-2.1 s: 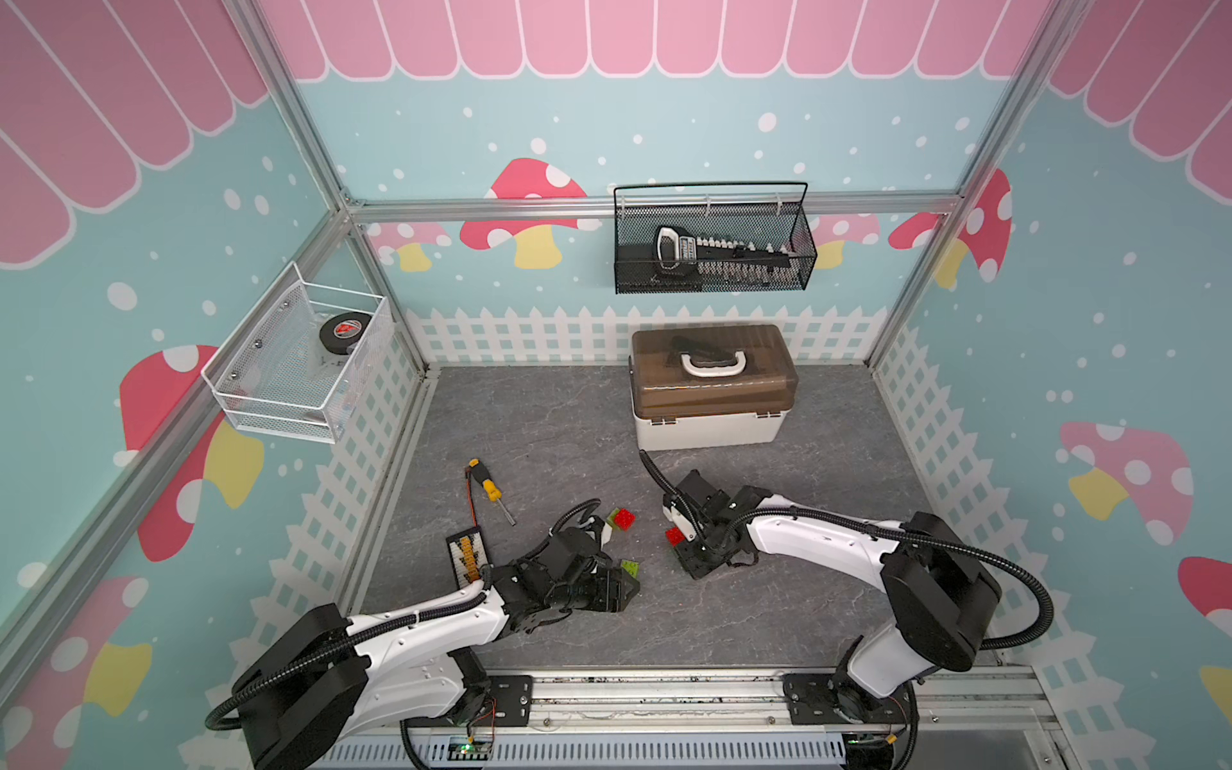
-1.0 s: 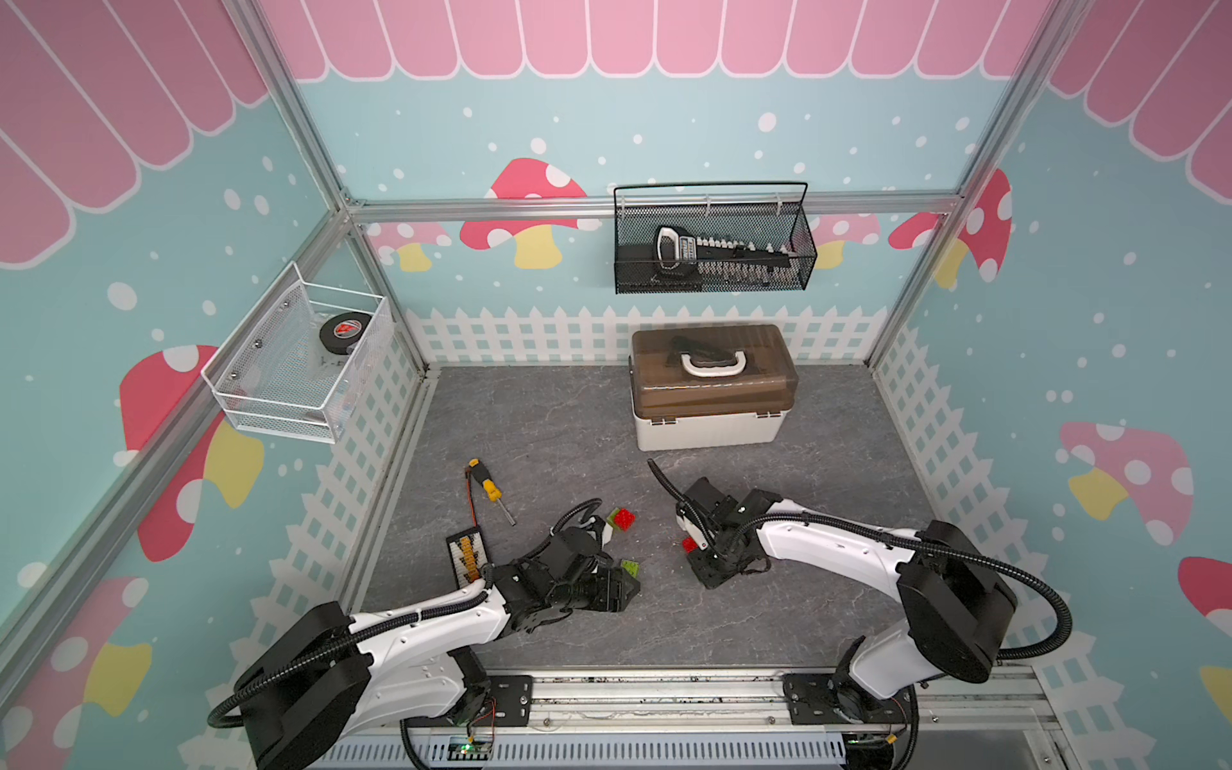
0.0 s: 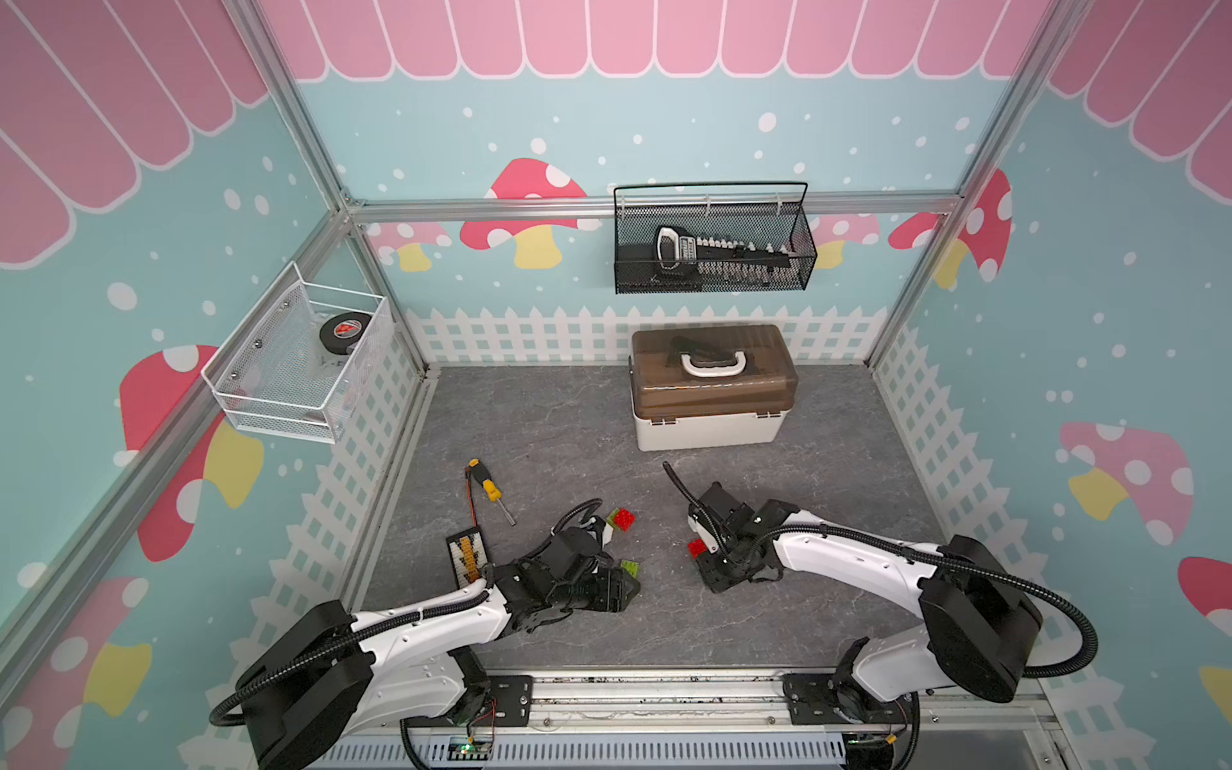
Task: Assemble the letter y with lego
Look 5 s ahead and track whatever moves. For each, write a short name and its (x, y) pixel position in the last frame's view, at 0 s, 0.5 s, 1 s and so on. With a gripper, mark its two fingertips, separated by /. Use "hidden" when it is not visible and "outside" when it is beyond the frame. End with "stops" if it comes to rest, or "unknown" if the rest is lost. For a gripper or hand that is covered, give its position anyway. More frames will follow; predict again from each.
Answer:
red and green lego piece: (703, 556) (697, 551) (678, 537) stops
robot's right gripper: (707, 582)/(720, 576) (700, 575)/(712, 568) (679, 556)/(690, 549) (680, 556)/(692, 550) (693, 549)/(705, 543) (717, 565)/(733, 558) (721, 563)/(741, 555) (721, 563)/(733, 558) (703, 556)/(715, 551) (687, 560)/(699, 554) (684, 559)/(696, 553)

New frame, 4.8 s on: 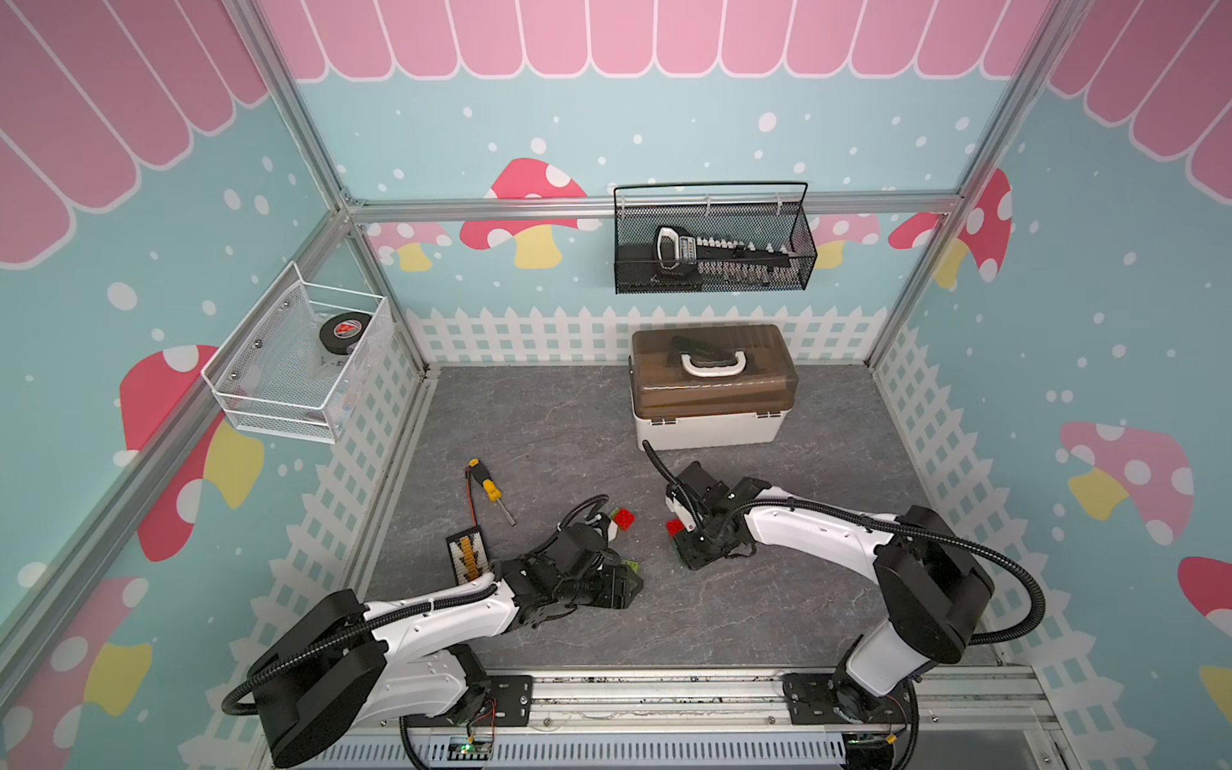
robot's left gripper: (613, 583)/(642, 586) (612, 582)/(642, 585) (611, 582)/(640, 585) (612, 574)/(641, 578) (639, 542)/(671, 544) (663, 538)/(687, 539) (678, 575)/(688, 576) (702, 557)/(711, 559) (684, 560)/(694, 563) (670, 569)/(680, 571) (673, 564)/(683, 565)
robot's right gripper: (685, 559)/(697, 552) (682, 560)/(694, 554) (680, 560)/(693, 554) (702, 565)/(715, 559) (714, 575)/(734, 566) (722, 546)/(745, 542) (735, 560)/(756, 557) (726, 568)/(744, 565) (714, 572)/(732, 568) stops

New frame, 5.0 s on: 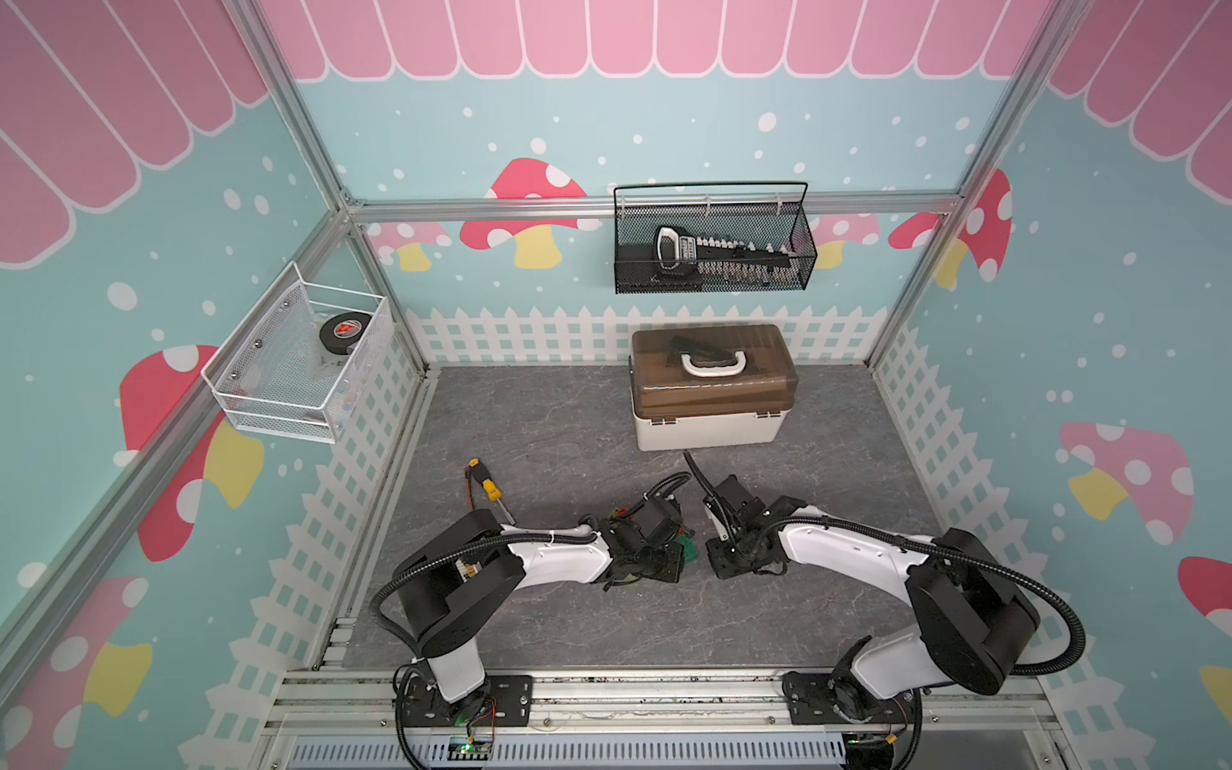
robot's left gripper: (673, 564)/(683, 565) (673, 563)/(683, 565) (638, 567)/(649, 569) (622, 565)/(634, 567) (623, 565)/(635, 566) (623, 564)/(634, 565) (623, 564)/(634, 565) (622, 563)/(634, 564) (621, 563)/(633, 563) (609, 566)/(622, 567) (600, 573)/(614, 573)
robot's right gripper: (716, 566)/(728, 562) (714, 555)/(726, 550) (703, 546)/(714, 538) (695, 546)/(705, 537) (693, 549)/(702, 540) (692, 554)/(701, 545) (693, 554)/(702, 545) (684, 554)/(693, 545) (675, 542)/(690, 527) (669, 547)/(685, 532) (666, 547)/(678, 535)

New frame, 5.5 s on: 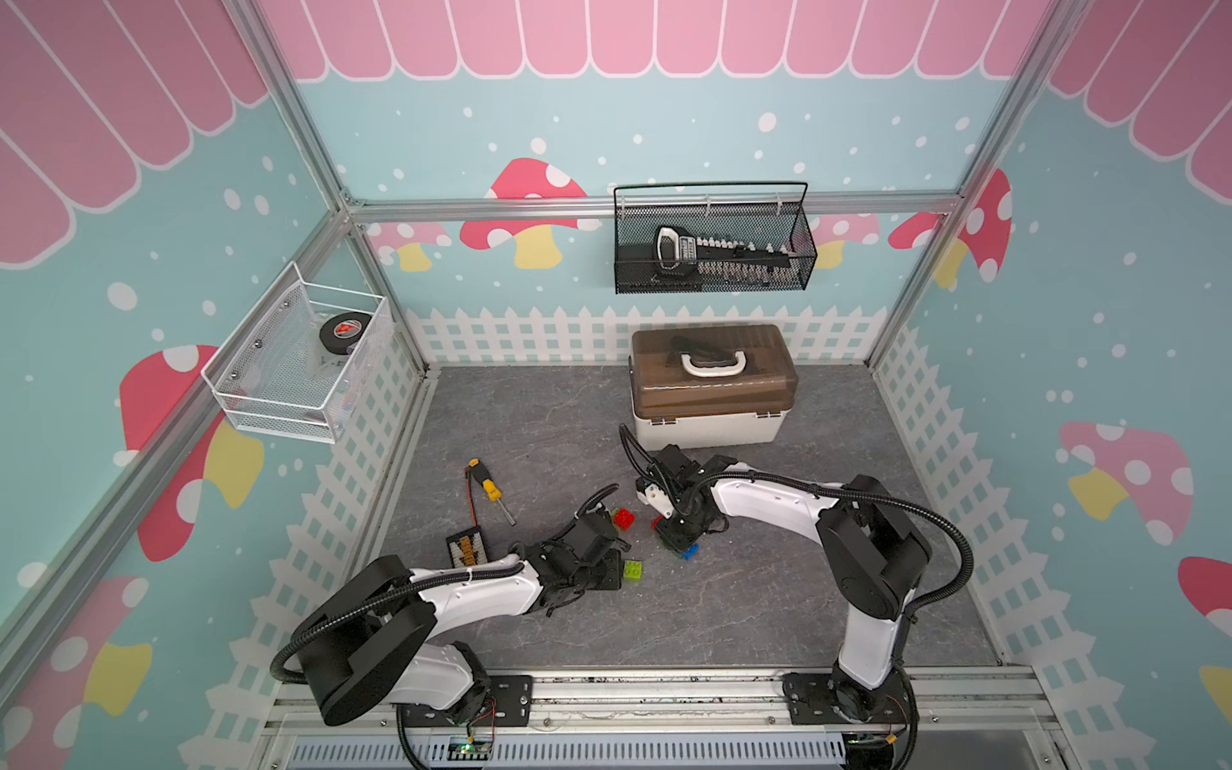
red and green lego piece: (668, 533) (681, 535) (651, 543) (641, 556) (639, 560) (637, 558) (633, 558) (633, 558) hidden hidden hidden
blue lego brick: (689, 551) (701, 552) (672, 558) (662, 576) (662, 579) (660, 577) (658, 577) (662, 575) (679, 563) stops
robot's left gripper: (610, 566)/(623, 566) (626, 557)/(639, 557) (589, 564)/(604, 563) (577, 571)/(592, 569) (576, 574)/(591, 572) (574, 575)/(589, 573) (573, 575)/(589, 573) (573, 574)/(588, 572) (581, 564)/(597, 562) stops
robot's right gripper: (668, 545)/(678, 536) (680, 545)/(690, 536) (650, 553)/(660, 543) (640, 568)/(650, 558) (639, 574)/(649, 563) (638, 573)/(648, 562) (636, 573)/(646, 563) (637, 571)/(648, 561) (662, 552)/(675, 542) stops

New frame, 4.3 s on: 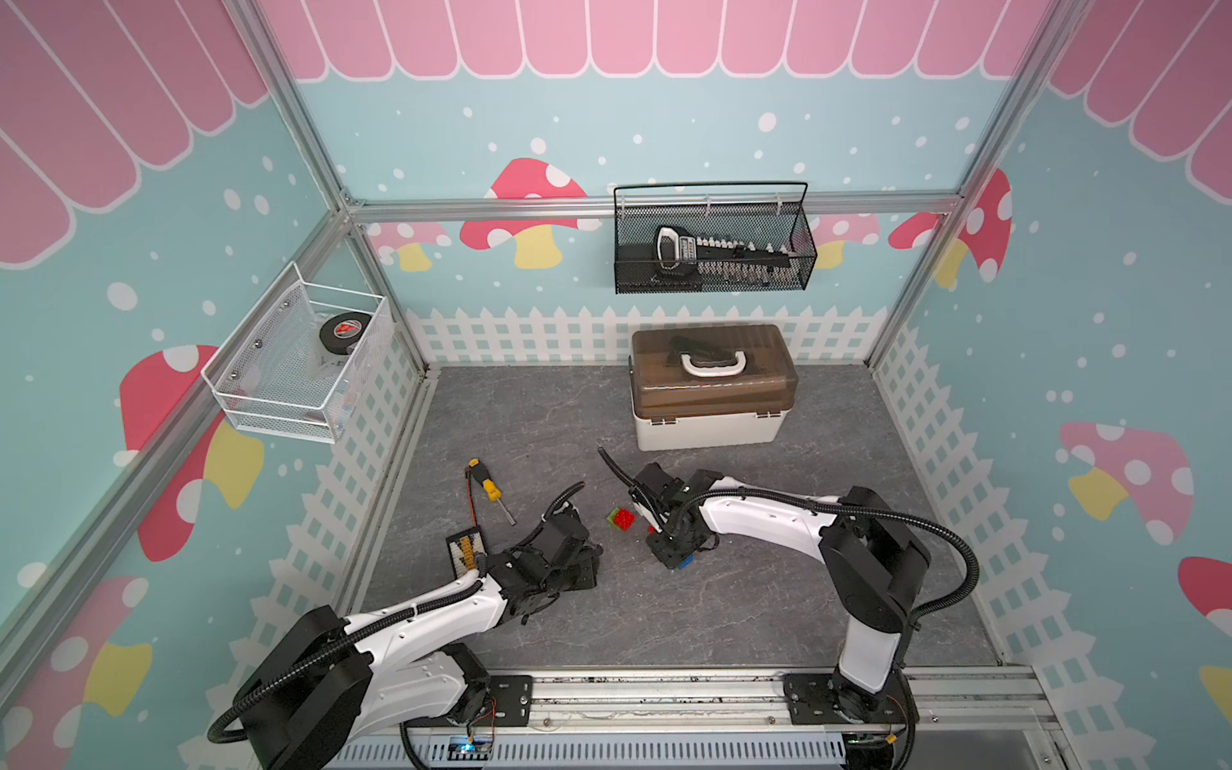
robot's left gripper: (582, 563)/(598, 562) (582, 563)/(598, 562) (583, 563)/(598, 561) (582, 562)/(598, 560) (582, 539)/(607, 532) (595, 522)/(617, 514) stops
robot's right gripper: (665, 557)/(679, 545) (663, 556)/(675, 546) (662, 558)/(676, 547) (663, 553)/(674, 544) (648, 515)/(658, 505) (644, 512)/(654, 502) (636, 516)/(646, 506) (632, 521)/(641, 511) stops

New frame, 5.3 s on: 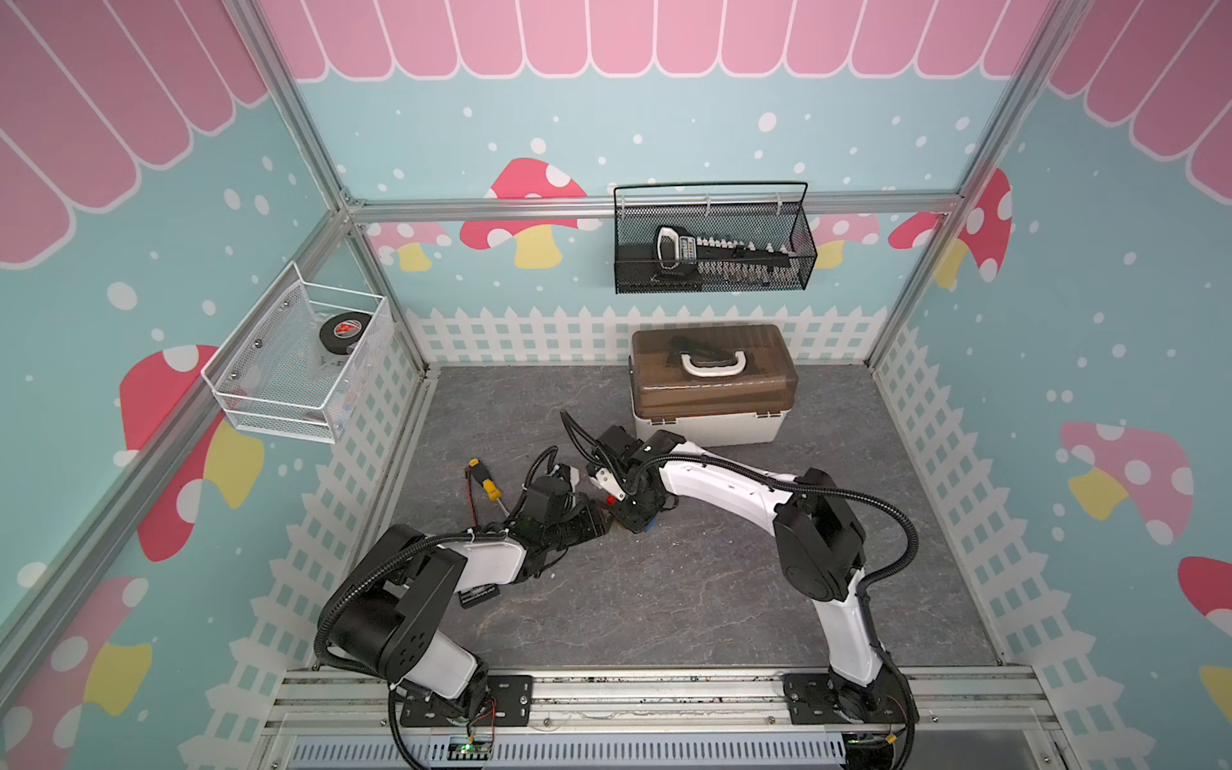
red and green lego piece: (622, 510) (622, 510) (622, 510) (626, 510) (629, 510) (632, 511) (639, 532) (638, 551) (639, 549) (645, 549) (651, 547)
blue lego brick: (647, 520) (647, 520) (647, 520) (647, 526) hidden hidden hidden (654, 573) (654, 572) (660, 573) (664, 572)
red and lime lego piece: hidden hidden hidden (622, 518) (624, 518) (623, 521) (617, 545) (611, 564) (609, 562) (613, 559) (618, 554)
robot's left gripper: (597, 520)/(616, 512) (597, 519)/(616, 512) (594, 520)/(613, 513) (581, 516)/(603, 508) (576, 518)/(599, 510) (571, 518)/(594, 509) (560, 518)/(583, 508) stops
robot's right gripper: (629, 525)/(638, 514) (629, 525)/(638, 515) (629, 525)/(638, 515) (634, 526)/(643, 516) (635, 527)/(645, 516) (635, 526)/(645, 517) (635, 557)/(644, 550) (632, 573)/(640, 568) (630, 572)/(638, 568) (632, 571)/(642, 566) (634, 562)/(654, 555)

